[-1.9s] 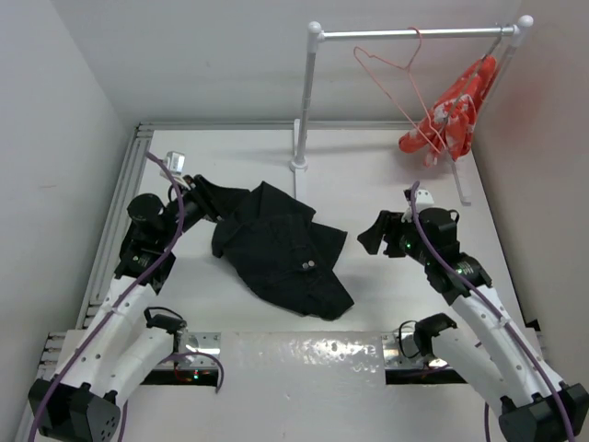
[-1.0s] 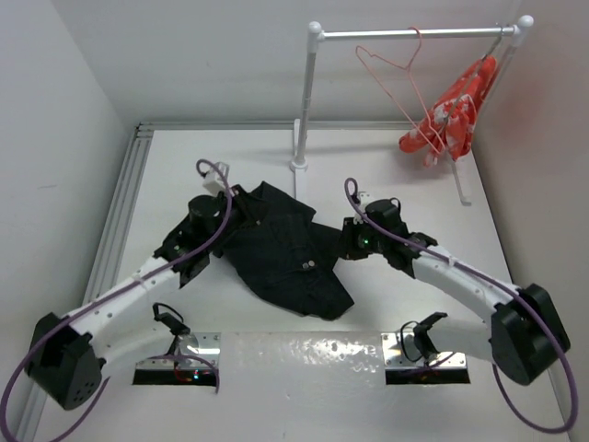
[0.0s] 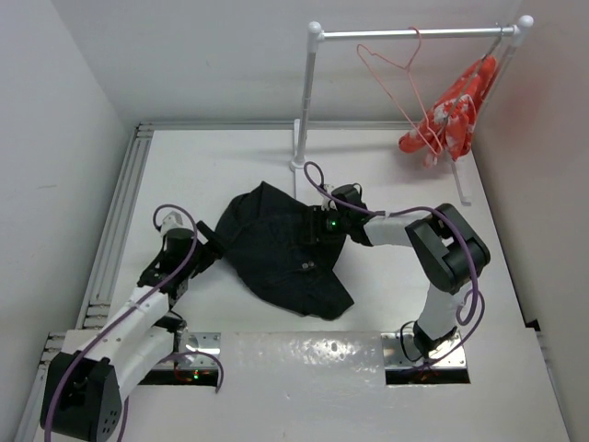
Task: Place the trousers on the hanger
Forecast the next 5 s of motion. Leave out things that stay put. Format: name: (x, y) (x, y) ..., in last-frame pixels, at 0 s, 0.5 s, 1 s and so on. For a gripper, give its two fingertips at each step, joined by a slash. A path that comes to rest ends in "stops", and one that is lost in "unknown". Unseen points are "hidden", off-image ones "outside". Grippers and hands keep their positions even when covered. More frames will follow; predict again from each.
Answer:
black trousers: (281, 250) (289, 244) (336, 238) (367, 235) (354, 230) (339, 224) (342, 233) (336, 243) (345, 241) (352, 239) (352, 239)
robot's left gripper: (206, 258)/(226, 242) (214, 246)/(233, 232) (234, 226)/(254, 215) (251, 248)/(274, 242) (288, 240)/(291, 239) (219, 203)/(221, 202) (165, 191)/(168, 191) (219, 204)/(221, 204) (232, 170)/(252, 168) (246, 246)/(258, 248) (259, 251)/(269, 253)
robot's right gripper: (298, 241)/(307, 240) (305, 229)/(305, 229) (404, 195)/(405, 195) (451, 200)/(451, 201) (438, 199)/(438, 199) (443, 196)/(444, 196) (472, 191)/(473, 191) (451, 223)/(451, 224) (448, 198)/(473, 219) (398, 222)/(398, 222) (385, 229)/(385, 230)

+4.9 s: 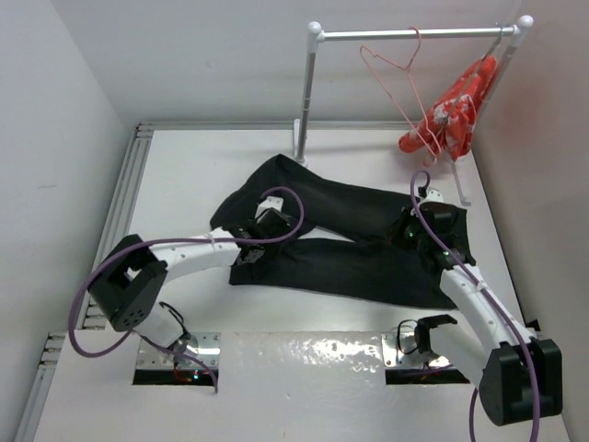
black trousers: (352, 239) (352, 239) (343, 233) (339, 230) (339, 230) (339, 230) (339, 230) (338, 230) (332, 230) stops
robot's left gripper: (260, 249)/(271, 251) (258, 250)/(260, 250) (181, 149)/(183, 148) (177, 154)/(182, 152) (258, 243)/(271, 244) (239, 227)/(250, 224) (243, 228)/(252, 226) (238, 215)/(240, 214) (184, 215)/(186, 214) (147, 213)/(149, 211) (151, 217)/(153, 216)
robot's right gripper: (385, 230)/(385, 230) (384, 229)/(384, 229) (383, 232)/(384, 232) (378, 234)/(378, 234) (377, 234)/(377, 235) (375, 236)/(375, 236) (375, 236)/(375, 236) (372, 236)/(377, 237) (399, 241)/(399, 241) (450, 261)/(466, 282) (471, 288)/(480, 308)

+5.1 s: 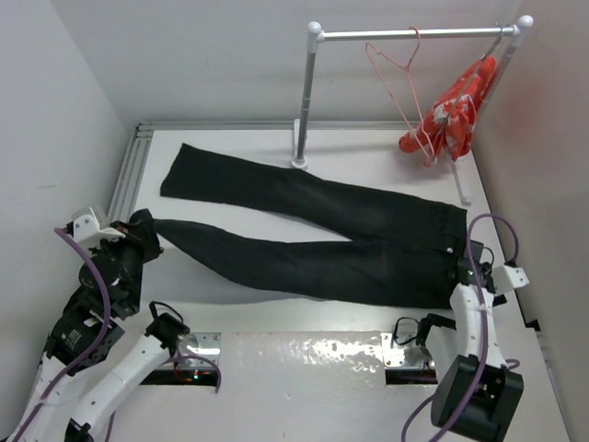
black trousers: (329, 231) (328, 231) (328, 230) (327, 223) (323, 214) (319, 210) (318, 204) stops
robot's left gripper: (152, 217)/(155, 216) (153, 217)/(155, 216) (131, 217)/(133, 215) (150, 209)/(152, 208) (143, 193)/(145, 192) (148, 179)/(150, 178) (152, 163)/(154, 163) (156, 161)/(175, 154) (158, 189)/(165, 185) (168, 216)/(185, 201) (181, 195)/(185, 191)
robot's right gripper: (469, 291)/(476, 308) (461, 293)/(465, 304) (482, 275)/(482, 276) (486, 229)/(486, 230) (481, 219)/(481, 219) (472, 210)/(472, 211) (466, 194)/(467, 194) (458, 179)/(472, 198) (454, 219)/(454, 219) (436, 233)/(448, 255) (439, 235)/(439, 236)

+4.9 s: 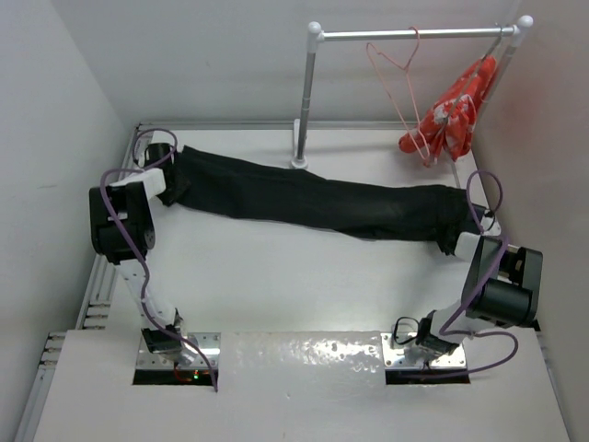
black trousers: (318, 201) (314, 219) (310, 236) (305, 241) (305, 241) (305, 241) (303, 239) (299, 235) stops
robot's left gripper: (177, 201)/(187, 191) (176, 193)/(177, 192) (148, 232)/(151, 230) (138, 219)/(147, 209) (150, 204)/(160, 196) (155, 204)/(158, 201) (146, 196)/(148, 194) (133, 171)/(135, 169) (145, 178)/(152, 173) (143, 187)/(146, 184) (153, 230)/(161, 219)
robot's right gripper: (437, 235)/(439, 239) (440, 242)/(441, 242) (441, 262)/(442, 264) (440, 247)/(446, 255) (398, 232)/(398, 232) (395, 231)/(396, 232) (398, 232)/(398, 233) (401, 233)/(402, 234) (402, 232)/(409, 238) (404, 235)/(404, 235) (397, 234)/(399, 235)

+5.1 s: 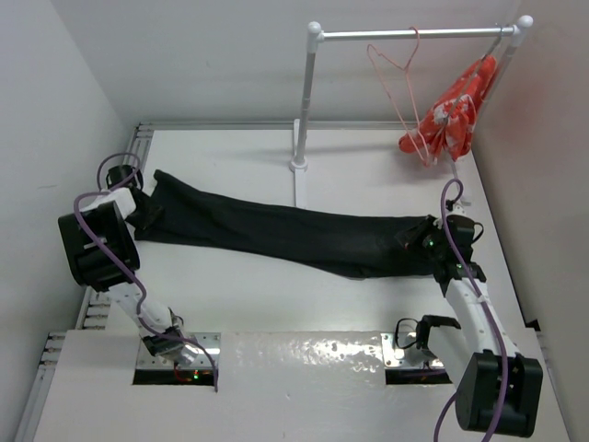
black trousers: (300, 235) (299, 235) (299, 235) (299, 235) (300, 238) (300, 239) (301, 242) (302, 245) (302, 243) (317, 245) (329, 247)
robot's left gripper: (153, 228)/(161, 218) (148, 218)/(149, 217) (143, 233)/(155, 219) (153, 235)/(161, 222) (154, 232)/(155, 231) (151, 234)/(152, 232) (143, 242)/(146, 238) (162, 211)/(163, 210) (274, 244)/(275, 243) (325, 269)/(326, 269) (347, 274)/(348, 275)
robot's right gripper: (397, 234)/(399, 235) (396, 235)/(398, 236) (397, 234)/(398, 236) (399, 233)/(405, 237) (424, 232)/(442, 253) (455, 259)/(459, 284) (466, 260)/(466, 263) (466, 253)/(466, 282) (462, 235)/(462, 237) (482, 176)/(483, 178) (451, 166)/(452, 168)

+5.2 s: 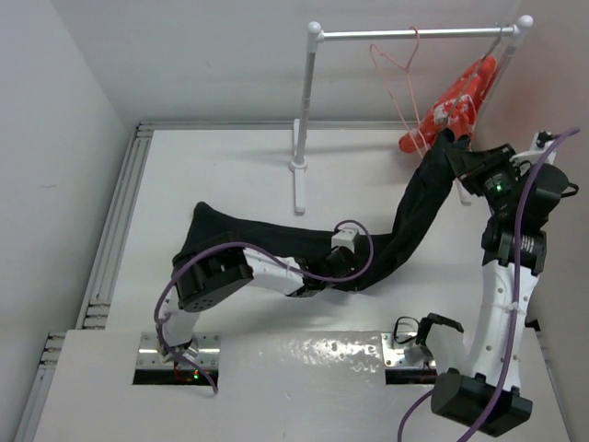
black trousers: (328, 247) (308, 240) (295, 241) (275, 244) (265, 256) stops
robot's left gripper: (356, 281)/(358, 281) (334, 259)/(341, 261) (226, 214)/(237, 213) (183, 220)/(194, 217) (174, 218)/(185, 213) (271, 223)/(282, 221) (248, 251)/(257, 248) (270, 235)/(271, 234) (285, 240)/(286, 240) (287, 244)/(290, 245) (287, 245)/(290, 246)
robot's right gripper: (450, 151)/(451, 153) (387, 135)/(389, 136) (310, 145)/(312, 145) (216, 173)/(219, 173) (186, 259)/(212, 243) (312, 259)/(313, 258) (342, 272)/(343, 272) (356, 189)/(356, 189) (402, 106)/(430, 111) (411, 129)/(418, 130) (412, 127)/(412, 127)

